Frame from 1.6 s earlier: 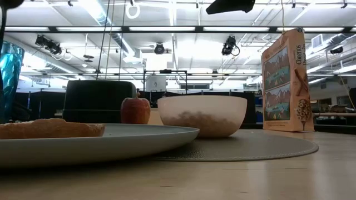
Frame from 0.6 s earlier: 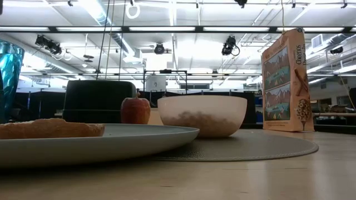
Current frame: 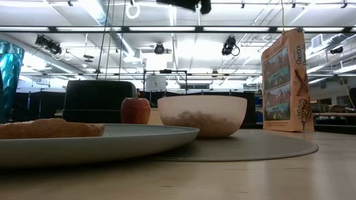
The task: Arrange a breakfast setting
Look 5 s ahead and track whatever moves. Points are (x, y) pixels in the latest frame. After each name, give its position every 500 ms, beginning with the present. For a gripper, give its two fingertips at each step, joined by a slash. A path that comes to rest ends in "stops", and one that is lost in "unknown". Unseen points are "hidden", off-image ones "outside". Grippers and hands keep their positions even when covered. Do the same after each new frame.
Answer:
metal spoon: hidden hidden (161, 36) (161, 37) (169, 42) (210, 69) (250, 95) (281, 117) (277, 122) (278, 127) (280, 136)
robot's left gripper: outside outside outside (155, 1)/outside (154, 3)/outside (132, 8)/(125, 3) (137, 12)/(132, 7) (133, 21)/(129, 15) (129, 25)/(125, 19) stops
robot's right gripper: outside (150, 20)/(160, 23) (150, 30)/(155, 33) (152, 32)/(154, 33) (155, 38)/(155, 38) (218, 46)/(219, 47) (284, 84)/(286, 85) (281, 127)/(284, 127) (274, 128)/(277, 129) (275, 137)/(278, 137) (269, 138)/(277, 138)

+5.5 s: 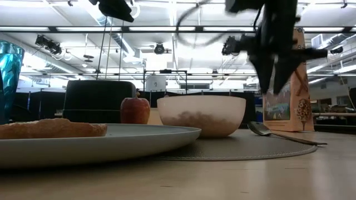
robot's left gripper: (133, 21)/(130, 13) outside (143, 20)/(133, 4) (147, 28)/(147, 16) (147, 20)/(145, 11) (143, 18)/(135, 5) (130, 5)/outside outside (125, 0)/outside (124, 4)/outside (110, 16)/outside
robot's right gripper: (265, 98)/(276, 99) (249, 43)/(254, 48) (210, 50)/(209, 52) (207, 30)/(207, 31) outside outside outside outside outside outside (253, 67)/(253, 67)

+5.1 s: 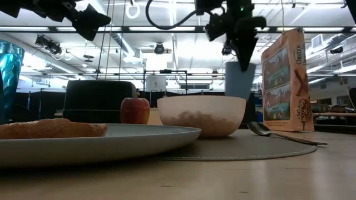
light blue cup: (239, 81) (230, 103) (235, 111) (231, 113) stops
robot's left gripper: (109, 18)/outside (111, 14)/outside (112, 11)/outside (113, 12)/outside (114, 11)/outside (120, 1)/outside (134, 26)/(127, 11) (118, 18)/(112, 8) (113, 39)/(108, 31) (108, 44)/(104, 37) (97, 45)/(91, 39)
robot's right gripper: (246, 70)/(246, 70) (238, 92)/(238, 92) (243, 100)/(243, 100) (237, 102)/(236, 102) (235, 98)/(232, 98) (218, 58)/(216, 61) (228, 21)/(224, 27) outside (264, 22)/(263, 23) (265, 24)/(264, 25) (275, 29)/(274, 29)

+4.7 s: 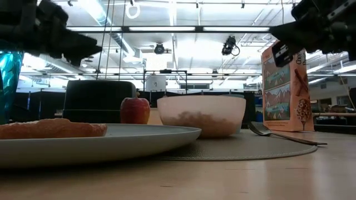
robot's left gripper: (103, 46)/(97, 39) (93, 48)/(87, 42) (93, 49)/(87, 42) (93, 50)/(87, 42) (93, 50)/(87, 42) (92, 48)/(84, 40) (84, 42)/(84, 42) (84, 41)/(82, 40) stops
robot's right gripper: (270, 31)/(270, 31) (275, 28)/(275, 29) (274, 42)/(274, 42) (279, 46)/(279, 46) (287, 36)/(287, 36) (283, 45)/(282, 46) (283, 48)/(282, 49) stops

